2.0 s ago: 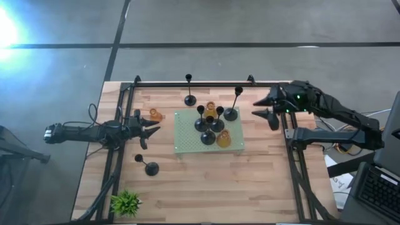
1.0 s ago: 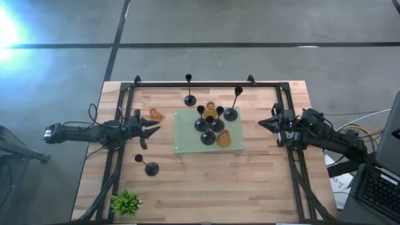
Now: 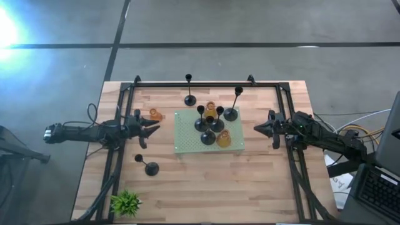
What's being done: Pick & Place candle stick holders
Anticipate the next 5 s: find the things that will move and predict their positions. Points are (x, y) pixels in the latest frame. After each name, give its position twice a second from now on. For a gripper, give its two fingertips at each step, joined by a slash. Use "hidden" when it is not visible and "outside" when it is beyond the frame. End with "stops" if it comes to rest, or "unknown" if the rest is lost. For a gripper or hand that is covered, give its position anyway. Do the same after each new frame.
robot's left gripper: (159, 122)/(160, 127) (150, 115)/(153, 118) (150, 117)/(153, 120) (148, 117)/(151, 120) (146, 115)/(153, 118) (149, 111)/(157, 114) (150, 109)/(158, 111) (149, 106)/(158, 108) (154, 106)/(159, 107) (160, 106)/(164, 108) (160, 105)/(163, 108)

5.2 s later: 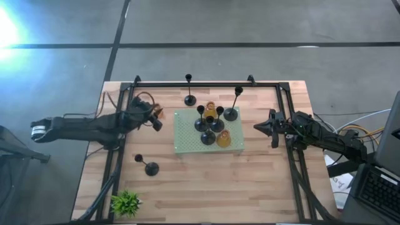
amber glass candle holder: (157, 112) (164, 116) (172, 122) (180, 128) (188, 134) (191, 136) stops
robot's left gripper: (159, 104)/(163, 107) (165, 107)/(167, 112) (176, 118)/(176, 124) (186, 125)/(185, 131) (192, 128)/(192, 134) (197, 129)/(196, 135) (198, 129)/(197, 135) (197, 129)/(197, 136) stops

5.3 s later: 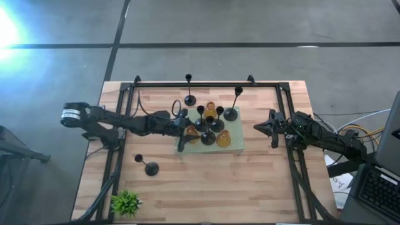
robot's left gripper: (202, 127)/(202, 136) (203, 127)/(202, 135) (202, 127)/(202, 135) (203, 125)/(202, 137) (197, 120)/(196, 133) (172, 119)/(170, 132) (145, 131)/(146, 140) (140, 145)/(140, 153) (141, 156)/(139, 162) (145, 157)/(141, 163) (145, 159)/(140, 166)

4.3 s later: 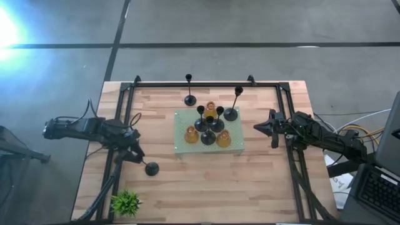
black candlestick holder: (147, 165) (147, 165) (147, 165) (147, 165) (147, 165) (148, 164) (149, 162) (148, 152) (150, 130) (161, 113) (171, 99)
robot's left gripper: (144, 156)/(140, 163) (145, 160)/(139, 167) (146, 159)/(141, 165) (147, 161)/(142, 168) (149, 162)/(142, 170) (149, 162)/(142, 169) (149, 162)/(148, 163) (151, 153)/(151, 154) (152, 128)/(152, 129) (160, 106)/(160, 107) (173, 88)/(173, 88)

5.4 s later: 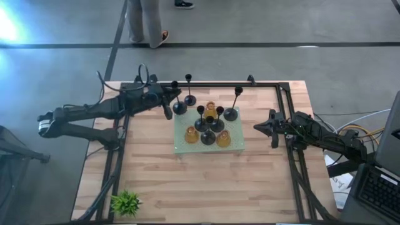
black candlestick holder: (178, 98) (175, 99) (177, 101) (179, 103) (181, 105) stops
robot's left gripper: (179, 88)/(179, 89) (175, 88)/(175, 88) (178, 92)/(178, 93) (183, 94)/(183, 94) (183, 95)/(184, 96) (184, 96)/(184, 97) (184, 96)/(185, 98) (184, 97)/(185, 100) (181, 97)/(183, 104) (160, 95)/(163, 103) (149, 86)/(156, 89)

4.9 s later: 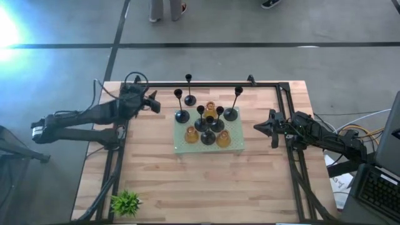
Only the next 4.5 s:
black candlestick holder: (190, 91) (190, 91) (190, 91) (190, 91) (190, 91) (190, 91) (190, 91) (184, 89) (167, 85) (153, 87)
robot's left gripper: (148, 86)/(155, 90) (152, 78)/(158, 80) (168, 77)/(172, 82) (178, 78)/(181, 83) (185, 80)/(187, 85) (188, 79)/(190, 85) (191, 80)/(192, 84) (189, 81)/(190, 81) (169, 73)/(169, 73) (151, 77)/(151, 77)

